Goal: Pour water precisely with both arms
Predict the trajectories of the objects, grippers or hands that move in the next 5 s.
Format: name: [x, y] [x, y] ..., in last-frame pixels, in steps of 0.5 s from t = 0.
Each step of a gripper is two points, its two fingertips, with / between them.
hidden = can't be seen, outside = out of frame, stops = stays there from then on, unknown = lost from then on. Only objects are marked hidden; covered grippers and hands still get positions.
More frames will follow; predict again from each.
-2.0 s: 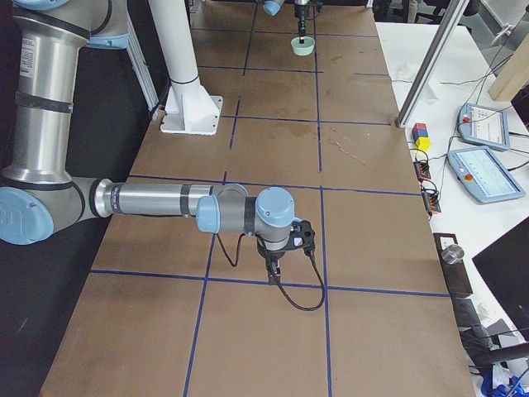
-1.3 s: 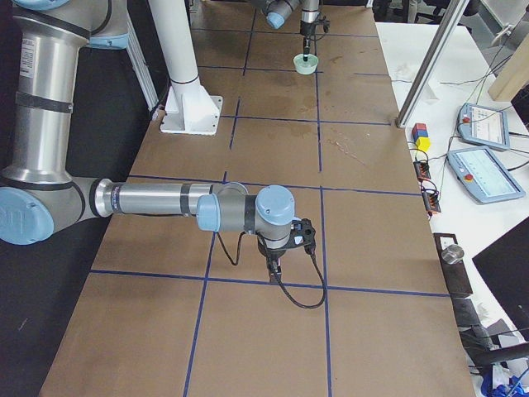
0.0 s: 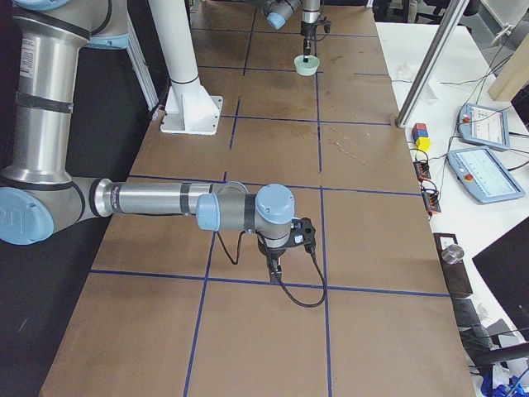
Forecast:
pale green bowl: [307, 65] [302, 78] [297, 90] [291, 103] [287, 112] stops
robot's left gripper: [308, 64]/[308, 64] [303, 74]/[303, 75] [296, 95]/[296, 95] [290, 106]/[290, 106] [287, 109]/[287, 109] [287, 108]/[287, 111] [291, 99]/[293, 107] [297, 75]/[298, 83] [298, 62]/[298, 70] stops
robot's right gripper: [270, 248]/[273, 276] [270, 248]/[273, 276] [270, 248]/[273, 276] [270, 248]/[273, 276] [269, 248]/[273, 277] [271, 247]/[275, 276] [276, 242]/[281, 270] [278, 232]/[284, 260] [284, 209]/[288, 236] [278, 196]/[280, 221] [274, 207]/[276, 231]

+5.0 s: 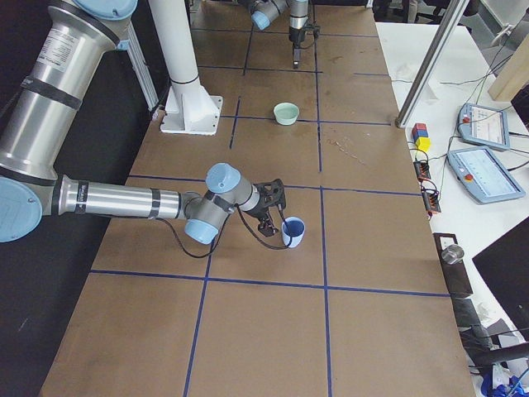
light blue cup: [293, 232] [293, 232] [293, 232] [293, 232] [293, 232] [293, 230] [294, 227] [295, 215] [298, 193] [304, 165] [309, 136]
robot's right gripper: [274, 208]/[277, 232] [277, 215]/[279, 239] [280, 222]/[283, 244] [284, 225]/[287, 246] [290, 225]/[292, 246] [293, 224]/[295, 245] [293, 223]/[296, 243] [295, 215]/[298, 233] [297, 187]/[302, 204] [305, 161]/[310, 175] [314, 134]/[319, 145]

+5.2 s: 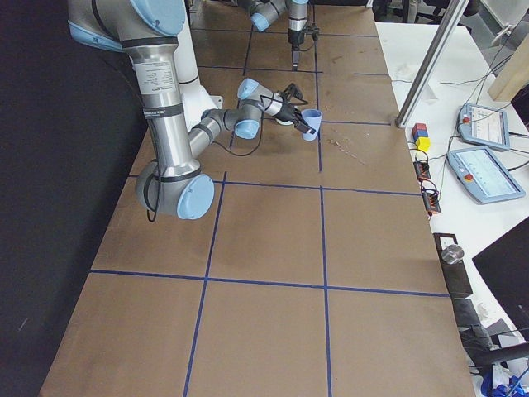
light blue cup: [311, 124] [305, 117] [299, 111] [297, 108] [297, 107] [297, 106] [297, 105] stops
robot's right gripper: [309, 123]/[315, 133] [296, 111]/[300, 114] [296, 112]/[300, 111] [296, 115]/[302, 109] [296, 114]/[303, 105] [297, 114]/[304, 103] [296, 114]/[303, 102] [296, 113]/[303, 101] stops

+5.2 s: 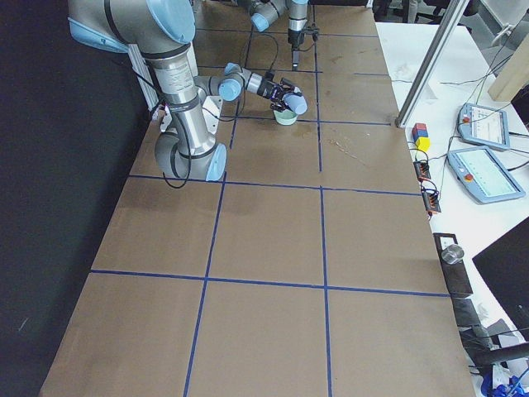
light blue cup: [295, 101] [296, 96] [297, 95] [301, 104] [305, 113] [304, 136] [299, 168] [295, 201] [294, 207] [293, 211] [292, 212]
robot's right gripper: [295, 110]/[302, 97] [295, 105]/[302, 93] [297, 100]/[304, 92] [301, 100]/[307, 102] [305, 109]/[309, 116] [305, 133]/[308, 143] [299, 166]/[301, 179] [296, 198]/[298, 214] [295, 207]/[297, 223] [294, 206]/[297, 223] [292, 202]/[295, 222]

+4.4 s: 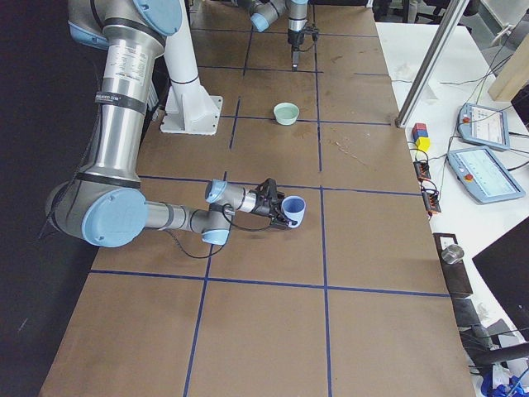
robot's left gripper: [297, 65]/[297, 72] [297, 64]/[297, 72] [296, 64]/[297, 72] [296, 64]/[297, 72] [295, 65]/[295, 73] [292, 69]/[293, 77] [290, 73]/[291, 81] [289, 80]/[291, 89] [286, 94]/[288, 103] [285, 103]/[287, 112] [285, 108]/[286, 111]
robot's right gripper: [294, 206]/[297, 223] [293, 203]/[295, 222] [292, 200]/[295, 220] [289, 200]/[292, 222] [290, 197]/[293, 220] [307, 204]/[313, 230] [312, 217]/[319, 246] [293, 242]/[300, 271] [289, 249]/[296, 278] stops

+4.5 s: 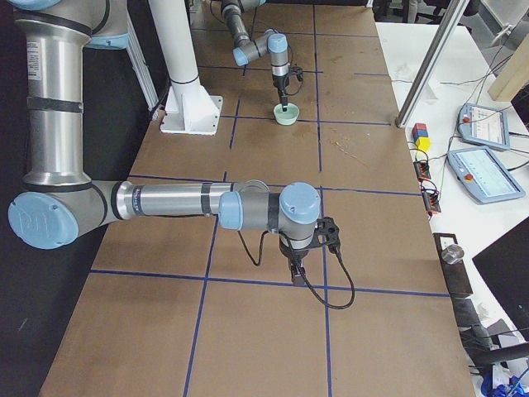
pale green bowl: [286, 113] [289, 108] [292, 102] [295, 91] [299, 66] [301, 44] [297, 32] [297, 33] [298, 35] [297, 38] [296, 42]
robot's left gripper: [285, 104]/[287, 112] [285, 109]/[286, 110] [289, 105]/[289, 106] [296, 87]/[296, 87] [303, 63]/[303, 63] [303, 41]/[303, 41] [300, 30]/[300, 31] [298, 32]/[298, 32] [300, 34]/[300, 34] [300, 37]/[300, 38] [298, 42]/[298, 42]

